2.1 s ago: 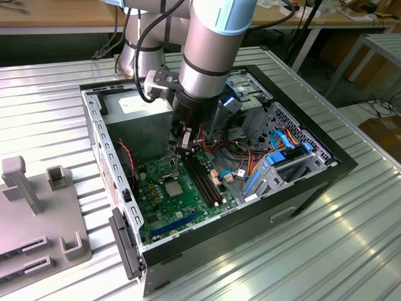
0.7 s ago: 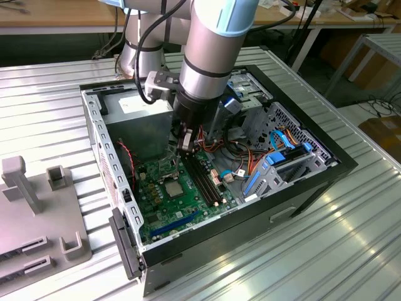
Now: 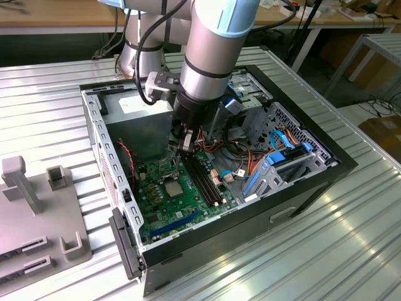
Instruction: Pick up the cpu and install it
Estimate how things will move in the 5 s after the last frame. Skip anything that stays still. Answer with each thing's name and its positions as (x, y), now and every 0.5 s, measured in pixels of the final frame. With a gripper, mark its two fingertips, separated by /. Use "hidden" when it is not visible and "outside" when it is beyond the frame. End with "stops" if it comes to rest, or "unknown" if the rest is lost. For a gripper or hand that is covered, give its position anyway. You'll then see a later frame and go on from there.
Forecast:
metal CPU socket load plate: (167, 169) (167, 169) (167, 169) (167, 169) (167, 169) (167, 169) (167, 170) (167, 170) (168, 172) (172, 185) (174, 189)

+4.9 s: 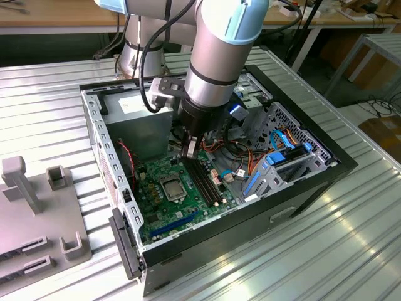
gripper: (185, 161)/(185, 161) (185, 161)/(185, 161) (185, 161)/(185, 161) (186, 161)/(186, 161) (188, 160)/(188, 160) (188, 160)/(188, 160) (189, 159)/(189, 160) (189, 159)/(189, 160) (189, 159)/(189, 160) (190, 153)/(190, 153) (188, 151)/(188, 152)

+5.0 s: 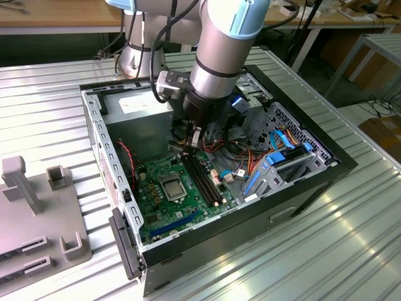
gripper: (188, 151)/(188, 152) (186, 151)/(186, 152) (182, 152)/(182, 152) (182, 154)/(182, 154) (182, 155)/(182, 155) stops

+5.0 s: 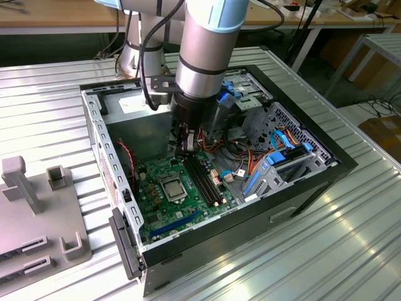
thin metal socket lever: (177, 164) (177, 164) (177, 164) (176, 164) (177, 165) (177, 166) (178, 167) (179, 169) (180, 171) (181, 173) (181, 175)
gripper: (180, 157)/(180, 157) (180, 157)/(180, 157) (181, 157)/(181, 157) (180, 157)/(180, 158) (180, 158)/(180, 158) (182, 160)/(182, 161) (185, 165)/(185, 165) (187, 169)/(187, 169) (188, 172)/(188, 172) (189, 174)/(189, 174) (189, 178)/(189, 178)

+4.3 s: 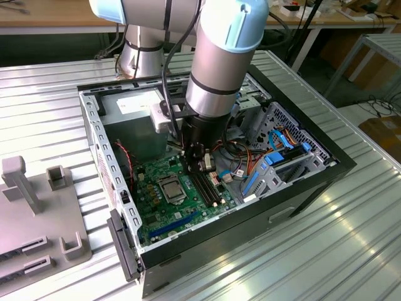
thin metal socket lever: (180, 172) (181, 175) (181, 177) (182, 179) (182, 180) (183, 181) (183, 182) stops
gripper: (189, 173)/(189, 173) (189, 176)/(189, 176) (190, 180)/(190, 181) (192, 185)/(192, 185) (191, 186)/(191, 186) (190, 186)/(191, 187) (190, 187)/(190, 187) stops

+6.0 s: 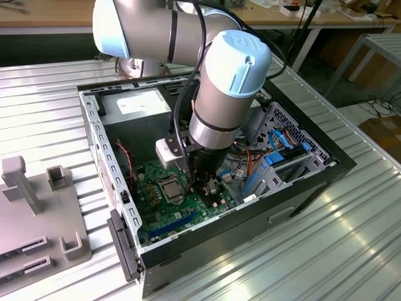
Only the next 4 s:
gripper: (190, 192)/(190, 193) (190, 193)/(190, 193) (191, 193)/(191, 194) (192, 194)/(192, 194) (192, 194)/(192, 194) (192, 192)/(193, 192) (192, 188)/(192, 188) (187, 188)/(187, 188) (183, 187)/(184, 187)

